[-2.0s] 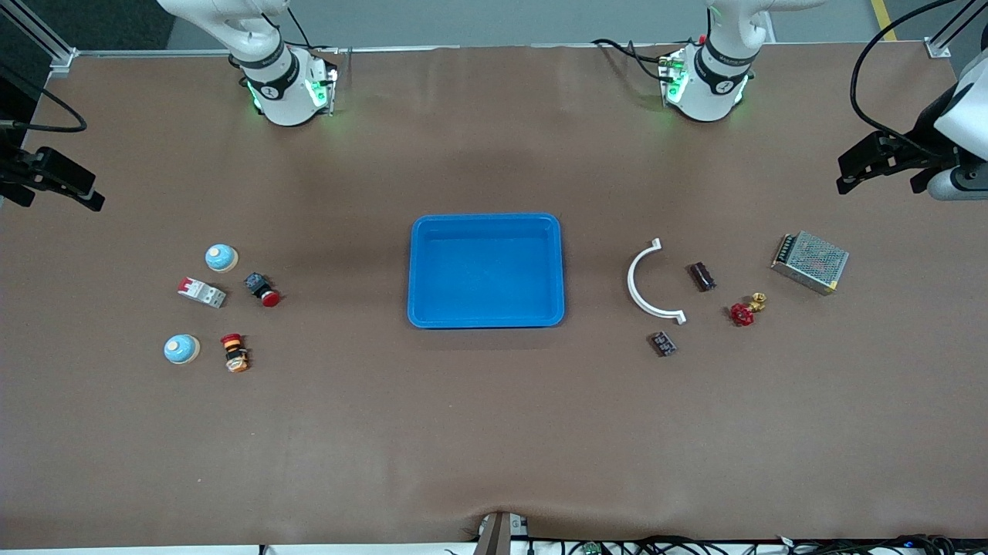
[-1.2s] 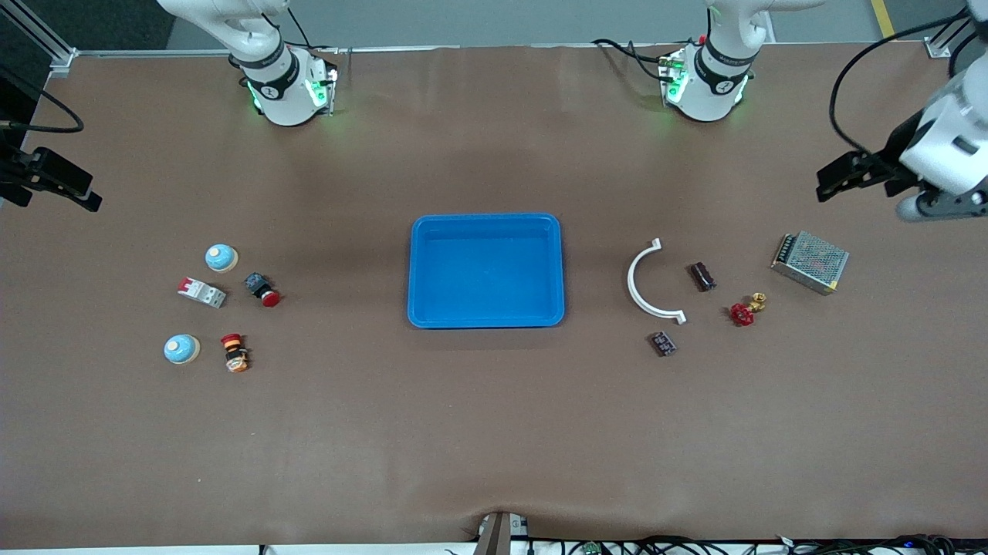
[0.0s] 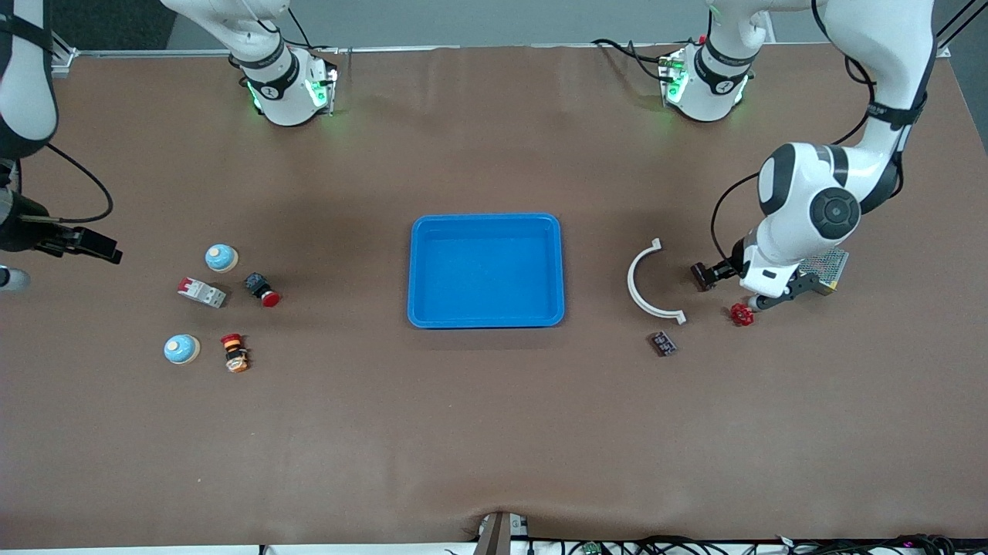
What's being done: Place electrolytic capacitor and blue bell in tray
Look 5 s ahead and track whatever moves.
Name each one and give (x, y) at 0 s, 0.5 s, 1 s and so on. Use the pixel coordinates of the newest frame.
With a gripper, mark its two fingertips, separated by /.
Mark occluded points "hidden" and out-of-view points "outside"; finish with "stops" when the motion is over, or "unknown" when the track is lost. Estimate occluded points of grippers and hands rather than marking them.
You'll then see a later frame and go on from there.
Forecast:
black cylindrical capacitor: (702, 276) (702, 276) (698, 279) (636, 278) (573, 277) (534, 274) (529, 268) (527, 263) (527, 260) stops
robot's left gripper: (709, 279)/(737, 266) (697, 286)/(721, 274) (694, 285)/(705, 279) (654, 295)/(664, 287) (561, 282)/(570, 272) (530, 268)/(536, 257) (526, 260)/(531, 249) (531, 277)/(546, 248) (610, 319)/(629, 281) (667, 337)/(692, 304) (660, 344)/(688, 317)
robot's right gripper: (64, 252)/(117, 258) (116, 248)/(161, 254) (150, 244)/(191, 250) (172, 254)/(211, 259) (189, 270)/(226, 275) (193, 266)/(229, 271) (200, 266)/(221, 269) (210, 265)/(214, 265) (194, 258)/(219, 263) (194, 252)/(229, 258) (198, 247)/(233, 254)

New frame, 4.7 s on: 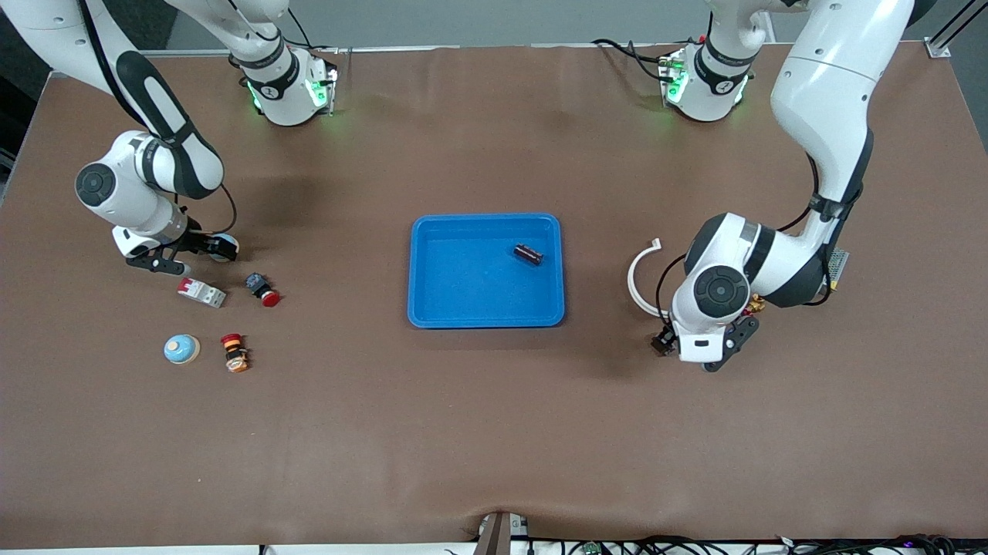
black cylindrical capacitor: (662, 344) (658, 347) (655, 348) (650, 350) (631, 343) (582, 324) (535, 301) (514, 288) (518, 291) (523, 290) (527, 288)
light blue bell: (222, 248) (221, 247) (219, 247) (232, 247) (278, 240) (339, 229) (392, 235) (425, 251) (439, 256) (444, 255) (447, 255)
robot's left gripper: (664, 339)/(693, 309) (657, 348)/(682, 327) (655, 349)/(673, 334) (657, 347)/(668, 338) (640, 345)/(651, 336) (589, 329)/(599, 319) (536, 303)/(546, 292) (522, 289)/(530, 278) (525, 295)/(536, 278) (533, 321)/(556, 289) (591, 335)/(625, 305)
robot's right gripper: (197, 250)/(231, 256) (199, 242)/(233, 248) (206, 242)/(230, 247) (213, 244)/(236, 248) (258, 232)/(283, 238) (335, 217)/(359, 227) (385, 219)/(406, 234) (415, 239)/(435, 255) (431, 243)/(450, 259) (438, 242)/(457, 258) (440, 242)/(462, 261)

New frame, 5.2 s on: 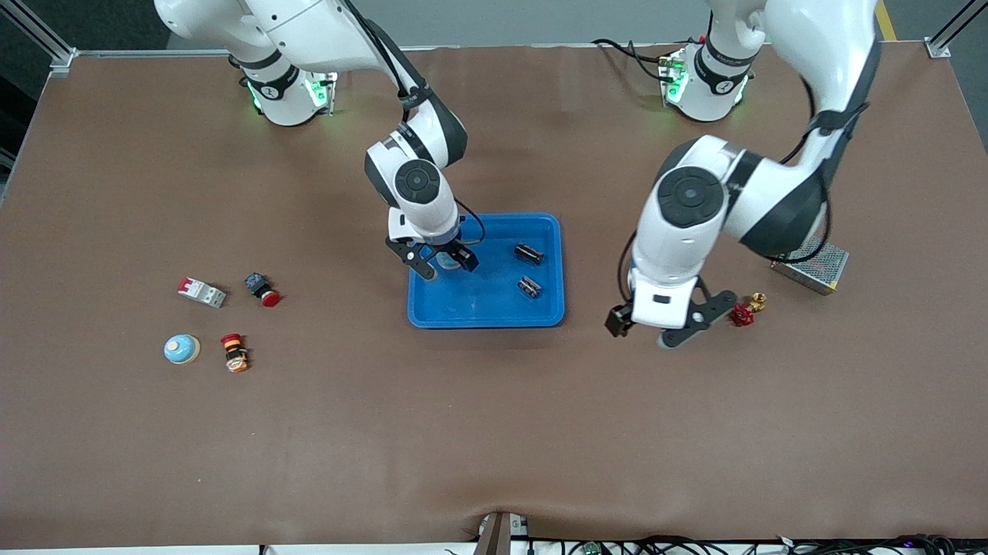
light blue bell: (181, 348) (181, 348) (181, 348) (181, 348) (181, 348) (181, 348) (181, 348) (181, 348) (183, 348) (185, 348) (204, 343)
robot's left gripper: (626, 332)/(666, 304) (692, 322)/(741, 299) (772, 318)/(826, 296) (812, 300)/(869, 281) (856, 248)/(920, 237) (875, 203)/(944, 201) (873, 183)/(942, 180) (850, 182)/(918, 183) (836, 182)/(903, 184) stops
robot's right gripper: (437, 241)/(465, 264) (376, 268)/(412, 288) (266, 309)/(307, 323) (180, 327)/(223, 337) (140, 344)/(184, 350) (146, 352)/(188, 356) (149, 350)/(190, 356) (157, 349)/(196, 356) (157, 352)/(193, 357) (164, 354)/(191, 357) (185, 349)/(210, 353)

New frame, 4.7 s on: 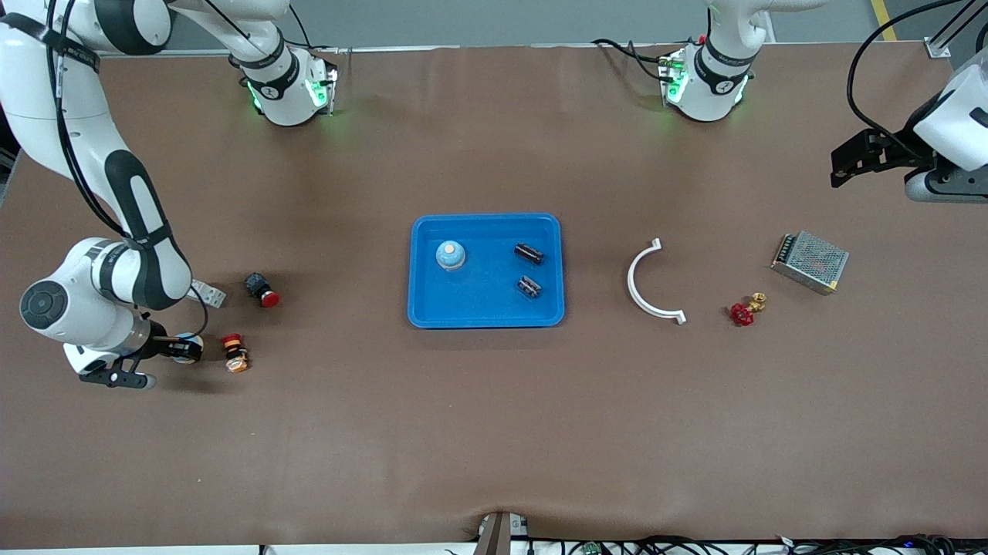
light blue bell: (185, 348) (213, 341) (264, 330) (332, 318) (400, 305) (434, 296) (441, 292) stops
robot's left gripper: (835, 182)/(902, 184) (833, 182)/(900, 184) (830, 183)/(897, 186) (828, 185)/(895, 188) (823, 185)/(890, 189) (817, 186)/(883, 190) (818, 185)/(885, 189) (817, 186)/(884, 190) (815, 190)/(882, 194) (808, 199)/(873, 204) (809, 200)/(875, 205)
robot's right gripper: (170, 352)/(196, 356) (191, 347)/(216, 352) (255, 340)/(279, 351) (330, 328)/(352, 343) (397, 307)/(418, 324) (424, 287)/(443, 305) (428, 284)/(447, 301) (429, 284)/(448, 301) (432, 283)/(451, 300) (432, 280)/(454, 303) (413, 282)/(444, 309)

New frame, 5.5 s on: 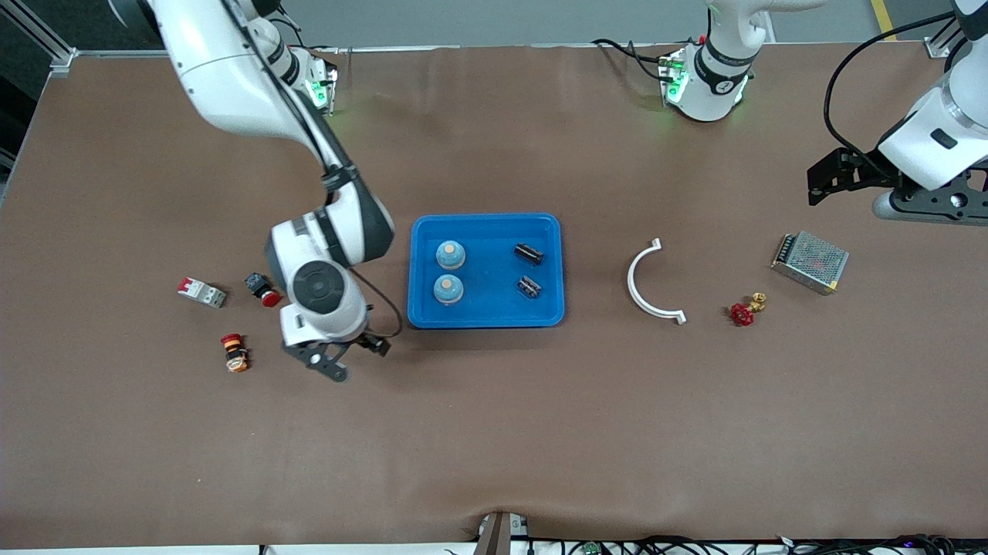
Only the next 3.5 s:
robot's left gripper: (813, 200)/(879, 205) (815, 204)/(882, 209) (820, 205)/(887, 210) (825, 202)/(893, 206) (827, 201)/(895, 205) stops
robot's right gripper: (339, 325)/(376, 346) (245, 354)/(287, 368) (183, 357)/(230, 365) (113, 305)/(169, 311) (39, 232)/(101, 241) outside/(23, 217) outside/(34, 211) outside/(39, 207)

